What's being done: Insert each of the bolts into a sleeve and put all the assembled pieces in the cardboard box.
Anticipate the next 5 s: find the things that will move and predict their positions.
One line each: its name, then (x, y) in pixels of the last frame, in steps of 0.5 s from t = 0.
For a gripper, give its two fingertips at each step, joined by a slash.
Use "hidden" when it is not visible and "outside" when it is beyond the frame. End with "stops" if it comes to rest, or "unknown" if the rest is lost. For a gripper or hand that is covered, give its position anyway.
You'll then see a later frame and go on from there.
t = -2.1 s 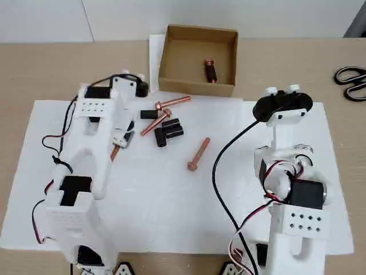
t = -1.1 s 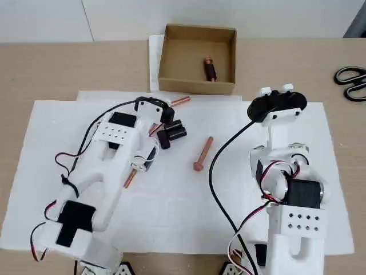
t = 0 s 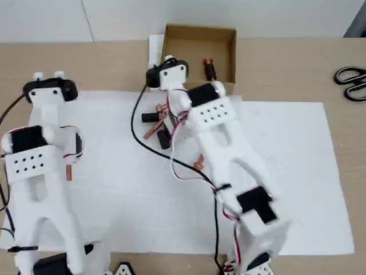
copper bolt: (68, 159) (64, 166) (64, 166) (64, 166) (64, 166) (64, 166) (64, 166) (64, 166) (55, 158) (67, 151) (103, 127)
black sleeve: (164, 139) (164, 139) hidden hidden hidden hidden (162, 140) (162, 136) hidden (208, 119) (207, 128)
left gripper: (63, 148)/(71, 148) (59, 155)/(67, 154) (59, 155)/(67, 154) (59, 155)/(67, 154) (59, 155)/(67, 154) (59, 155)/(67, 154) (59, 155)/(67, 154) (59, 155)/(67, 154) (50, 146)/(58, 145) (62, 138)/(71, 137) (99, 118)/(107, 118)
right gripper: (166, 127)/(184, 120) (154, 143)/(172, 135) (150, 151)/(169, 140) (149, 149)/(168, 140) (153, 147)/(169, 139) (155, 146)/(168, 139) (157, 144)/(167, 139) (157, 139)/(167, 133) (176, 110)/(188, 106) (197, 119)/(210, 114) (201, 133)/(214, 128)

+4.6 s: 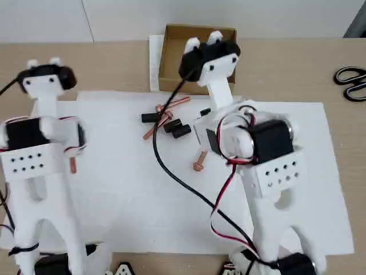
copper bolt: (71, 150) (112, 121) (152, 92) (166, 87) (180, 82) (189, 94) (197, 109) (200, 116) (202, 119) (207, 123) (204, 127)
black sleeve: (208, 119) (206, 130) (204, 142) (207, 144) (210, 147) (208, 150) (205, 153) stops
left gripper: (66, 136)/(74, 135) (107, 113)/(116, 113) (148, 90)/(157, 91) (162, 85)/(171, 86) (176, 80)/(185, 82) (185, 91)/(194, 93) (193, 107)/(202, 109) (196, 112)/(205, 114) (198, 116)/(207, 117) (203, 120)/(212, 122) (200, 123)/(209, 125)
right gripper: (202, 123)/(215, 117) (200, 136)/(214, 130) (199, 149)/(213, 143) (201, 149)/(215, 144) (203, 149)/(217, 145) (201, 152)/(215, 148) (198, 156)/(212, 151) stops

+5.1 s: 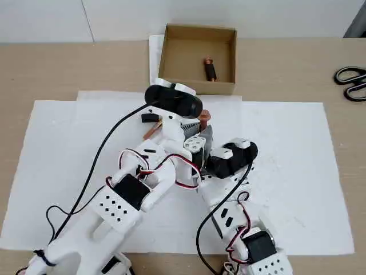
copper bolt: (204, 128) (202, 136) (203, 143) (204, 150) (210, 152) (228, 94) (215, 34) (208, 35) (205, 50) (202, 63) (202, 64)
black sleeve: (205, 155) (204, 156) (204, 156) (205, 157) (210, 154) (227, 98) (214, 36) hidden hidden hidden hidden
left gripper: (200, 124)/(209, 126) (198, 132)/(207, 135) (183, 125)/(201, 127) (168, 118)/(194, 120) (139, 109)/(172, 107) (83, 111)/(115, 104) (63, 127)/(94, 124) (60, 131)/(91, 130) stops
right gripper: (198, 157)/(213, 152) (197, 158)/(212, 153) (197, 158)/(212, 153) (197, 158)/(212, 153) (202, 154)/(217, 150) (220, 97)/(234, 94) (208, 39)/(221, 36) (202, 40)/(214, 38) (199, 56)/(211, 54) (196, 65)/(211, 64) (198, 61)/(220, 58)

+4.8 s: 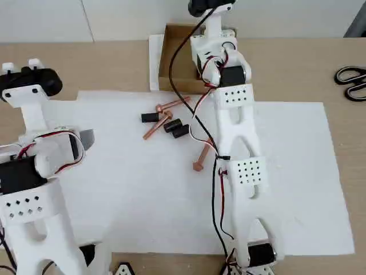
copper bolt: (204, 154) (204, 154) (204, 154) hidden hidden hidden hidden hidden (204, 154) (203, 155) (201, 162)
left gripper: (61, 132)/(92, 131) (61, 132)/(92, 131) (6, 162)/(30, 146) (5, 166)/(29, 150) (4, 169)/(28, 155) (3, 172)/(27, 158) (3, 173)/(28, 159) stops
right gripper: (197, 57)/(219, 56) (198, 66)/(221, 62) (178, 97)/(199, 89) (174, 118)/(192, 107) (171, 139)/(184, 126) (170, 148)/(181, 133) (172, 139)/(182, 124) (175, 137)/(184, 122) (178, 138)/(185, 123) (180, 139)/(184, 126) (180, 140)/(184, 129)

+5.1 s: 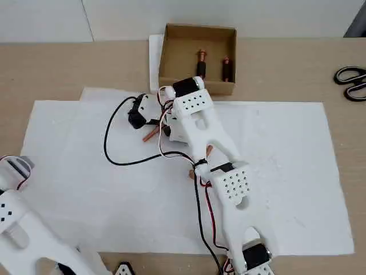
copper bolt: (201, 163) (201, 163) (201, 163) (201, 163) (201, 163) (201, 163) (201, 163) (194, 144) (183, 111) (159, 135) (151, 153)
left gripper: (4, 173)/(30, 160) (22, 164)/(49, 152) (109, 148)/(138, 151) (172, 143)/(194, 151) (190, 155)/(209, 163) (193, 157)/(209, 166) (196, 162)/(207, 169) (187, 145)/(193, 151) (171, 113)/(176, 120) (145, 132)/(146, 140) (139, 148)/(137, 156)
right gripper: (180, 140)/(184, 129) (181, 116)/(187, 104) (247, 108)/(260, 109) (265, 131)/(279, 133) (272, 131)/(285, 134) (272, 131)/(286, 134) (272, 131)/(286, 134) (272, 131)/(286, 134) (272, 131)/(286, 134) (272, 131)/(286, 134) (268, 129)/(281, 131)

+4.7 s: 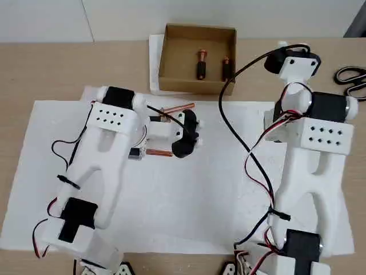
copper bolt: (152, 152) (150, 154) (148, 155) (148, 154) (148, 154) (148, 154) (148, 154) (148, 154) (149, 152) (147, 155) (146, 159)
left gripper: (139, 147)/(138, 155) (138, 149)/(137, 157) (136, 142)/(136, 151) (129, 110)/(136, 118) (120, 107)/(140, 107) (125, 135)/(143, 126) (131, 162)/(146, 146) (132, 163)/(147, 150) (134, 161)/(145, 149) (135, 160)/(144, 150) (136, 159)/(143, 151)
right gripper: (272, 131)/(286, 134) (265, 127)/(278, 129) (259, 124)/(272, 125) (259, 124)/(273, 124) (261, 120)/(274, 120) stops

